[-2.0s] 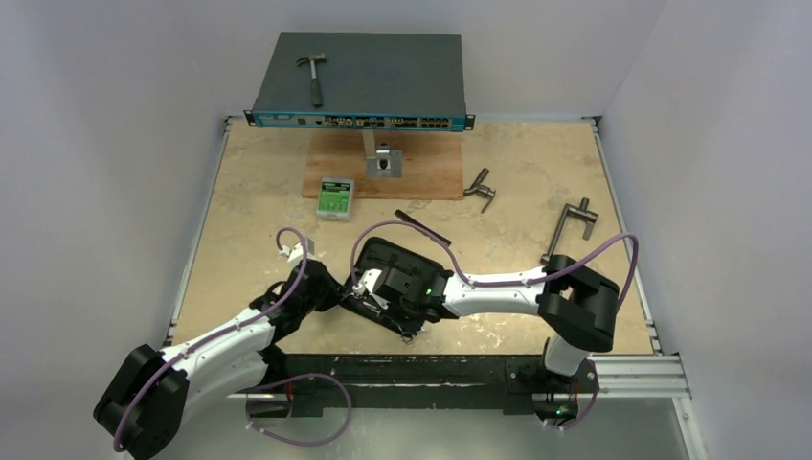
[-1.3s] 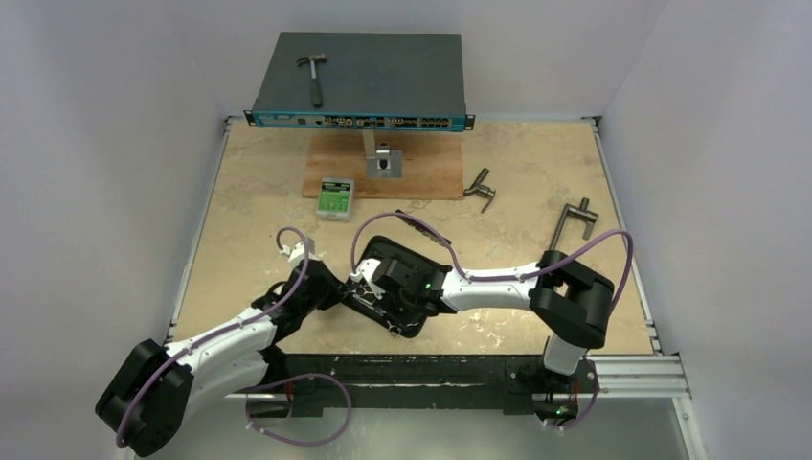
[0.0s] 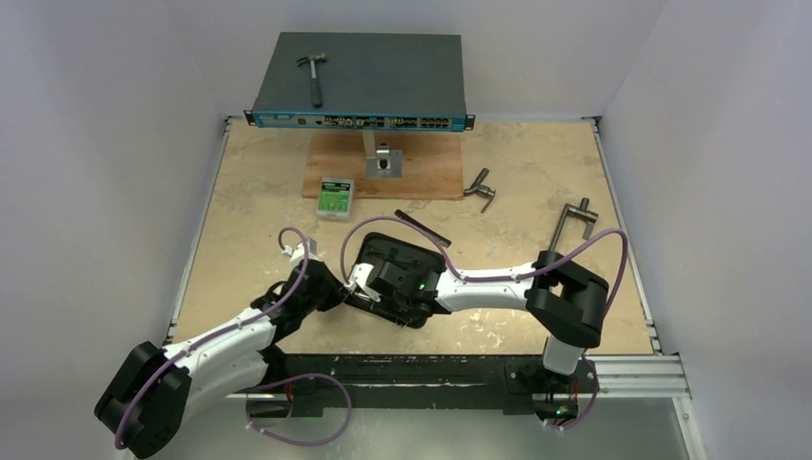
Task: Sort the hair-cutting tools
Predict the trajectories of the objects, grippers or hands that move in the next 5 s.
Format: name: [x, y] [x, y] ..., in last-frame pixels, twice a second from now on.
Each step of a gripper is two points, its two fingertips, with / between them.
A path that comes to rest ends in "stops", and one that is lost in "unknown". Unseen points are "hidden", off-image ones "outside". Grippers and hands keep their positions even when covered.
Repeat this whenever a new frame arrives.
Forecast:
silver scissors: [382, 308] [384, 308] [386, 309] [386, 309] [386, 308] [385, 304] [383, 297] [380, 292] stops
robot's left gripper: [348, 292]/[349, 292] [346, 294]/[347, 294] [337, 295]/[345, 292] [339, 304]/[346, 301] [349, 307]/[356, 304] [354, 294]/[361, 291] [355, 283]/[362, 280] [356, 269]/[364, 266] [352, 255]/[362, 252] [365, 295]/[378, 295] [371, 309]/[384, 309]
robot's right gripper: [399, 307]/[400, 304] [396, 313]/[407, 289] [411, 259]/[438, 242] [413, 261]/[436, 249] [425, 280]/[445, 271] [430, 280]/[447, 275] [433, 280]/[435, 279] [429, 289]/[432, 288] stops

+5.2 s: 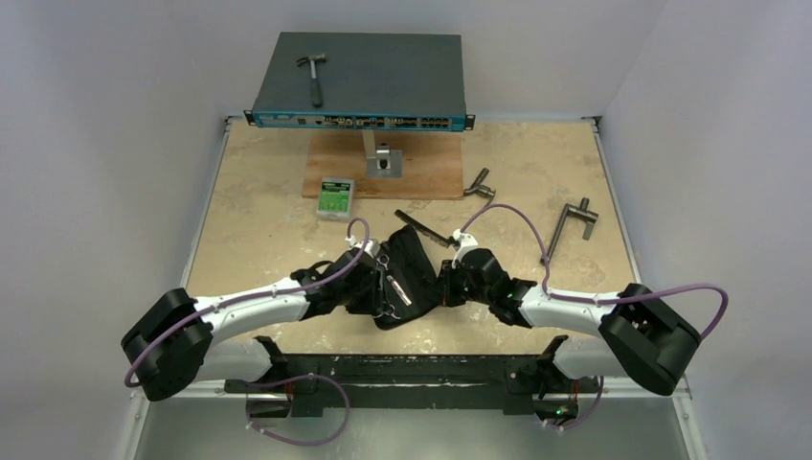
robot's left gripper: [376, 308]/[389, 308] [383, 310]/[396, 310] [386, 309]/[399, 309] [365, 276]/[382, 276] [358, 279]/[373, 276] [365, 286]/[380, 284] [367, 284]/[382, 281] [371, 282]/[385, 280] [365, 279]/[381, 277] [352, 273]/[369, 270] [343, 268]/[359, 263]
robot's right gripper: [427, 294]/[429, 293] [426, 295]/[428, 294] [426, 295]/[428, 295] [429, 298]/[431, 298] [431, 298]/[433, 298] [431, 299]/[433, 298] [431, 299]/[433, 298] [431, 299]/[433, 298] [431, 298]/[433, 297] [432, 302]/[444, 299] [436, 293]/[456, 288]

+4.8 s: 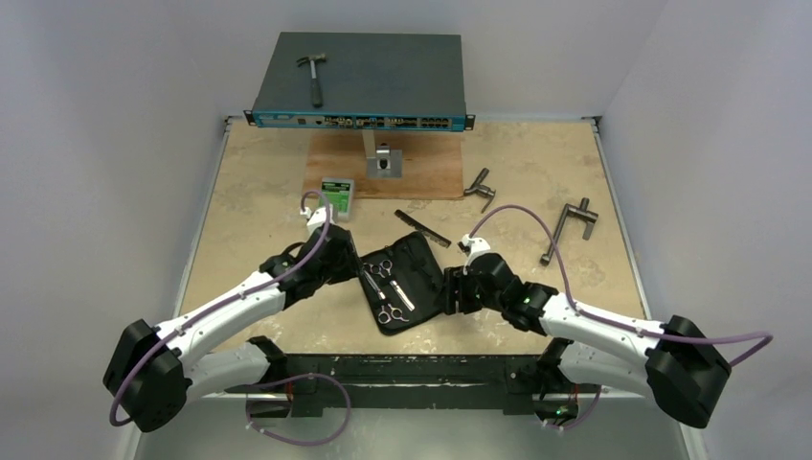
black zip tool case: [405, 283] [405, 283] [405, 283] [393, 288] [378, 293] stops
black comb: [422, 229] [422, 229] [422, 229] [422, 229] [422, 229] [422, 229] [422, 229] [422, 229] [424, 229] [434, 238] [437, 276]
silver scissors: [382, 299] [382, 299] [382, 299] [371, 303] [357, 309] stops
silver thinning shears: [396, 286] [396, 286] [396, 286] [384, 290] [370, 295] stops
robot's left gripper: [344, 268]/[360, 264] [348, 273]/[363, 268] [348, 282]/[362, 278] [348, 284]/[361, 280] [335, 291]/[348, 286] [336, 293]/[349, 289] [336, 300]/[349, 295] stops
robot's right gripper: [435, 301]/[454, 296] [439, 260]/[460, 259] [429, 263]/[443, 262] [415, 289]/[422, 288] [399, 289]/[417, 285] [404, 255]/[415, 251] [391, 245]/[401, 240] [424, 219]/[443, 217] [425, 235]/[443, 231] [435, 245]/[442, 243] [439, 281]/[444, 279]

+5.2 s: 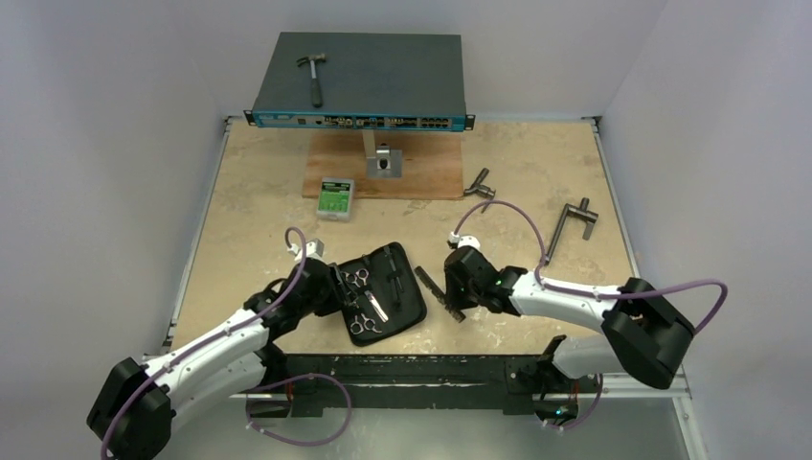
black comb: [439, 294] [434, 305] [434, 305] [434, 305] [434, 305] [434, 305] [434, 305] [434, 305] hidden [449, 334] [464, 332]
silver scissors: [357, 309] [362, 304] [362, 304] [362, 304] [359, 305] [345, 312] [340, 313] stops
silver thinning shears: [369, 295] [377, 295] [377, 295] [377, 295] [374, 295] [361, 299] [354, 300] stops
robot's left gripper: [342, 300]/[355, 295] [350, 295]/[363, 290] [344, 289]/[357, 284] [330, 282]/[342, 276] [331, 299]/[344, 293] [328, 302]/[340, 297] [322, 304]/[335, 298] [332, 300]/[344, 296] [343, 301]/[355, 298] [348, 303]/[360, 301] [360, 303]/[372, 303]
robot's right gripper: [446, 300]/[453, 299] [436, 344]/[445, 342] [442, 309]/[467, 310] [419, 271]/[439, 271] [412, 281]/[423, 279] [398, 283]/[402, 283] [397, 274]/[415, 271] [425, 282]/[444, 279] [420, 299]/[427, 298] [429, 333]/[434, 332] [441, 320]/[464, 320]

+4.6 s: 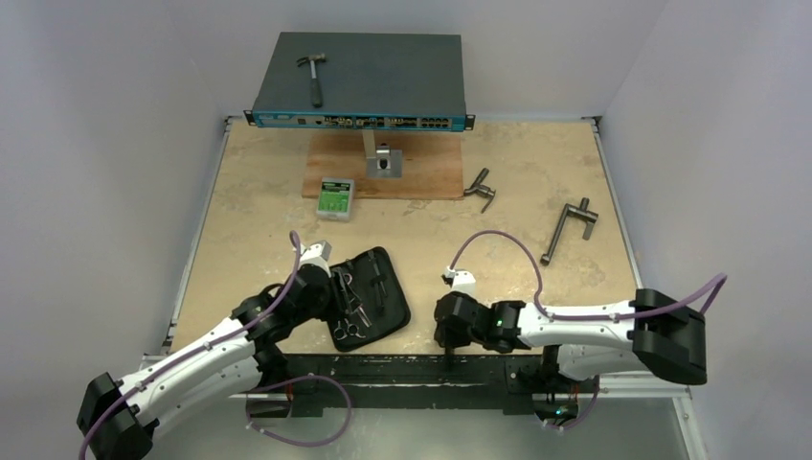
robot's left gripper: [349, 303]/[361, 301] [362, 304]/[374, 304] [363, 305]/[376, 306] [364, 305]/[376, 305] [364, 315]/[376, 318] [422, 330]/[434, 338] [433, 334]/[447, 344] [430, 337]/[447, 346] [434, 341]/[451, 347] [438, 342]/[446, 344] [431, 342]/[439, 344]
robot's right gripper: [435, 336]/[443, 335] [444, 315]/[468, 316] [447, 331]/[473, 332] [428, 337]/[453, 337] [457, 286]/[471, 289] [461, 273]/[476, 276] stops

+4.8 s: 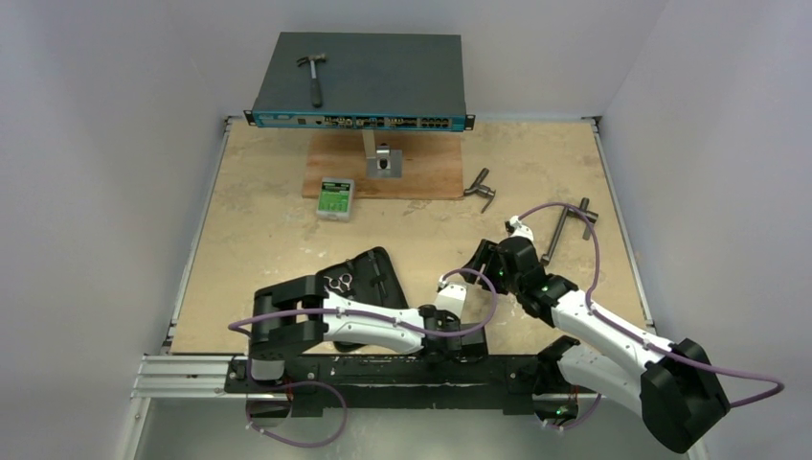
robot's left gripper: [432, 342]/[440, 344] [423, 330]/[431, 333] [353, 306]/[361, 304] [366, 300]/[373, 298] [369, 304]/[376, 302] [363, 305]/[370, 303] [369, 306]/[377, 305] [376, 300]/[393, 298] [331, 300]/[349, 294] [319, 312]/[333, 302] [332, 307]/[336, 305]
robot's right gripper: [462, 270]/[481, 276] [464, 271]/[484, 277] [464, 271]/[484, 276] [462, 269]/[482, 274] [461, 269]/[481, 274] [461, 270]/[481, 275] [461, 271]/[481, 276] [461, 271]/[481, 276] [448, 276]/[467, 278] [430, 281]/[447, 279] [417, 288]/[432, 284]

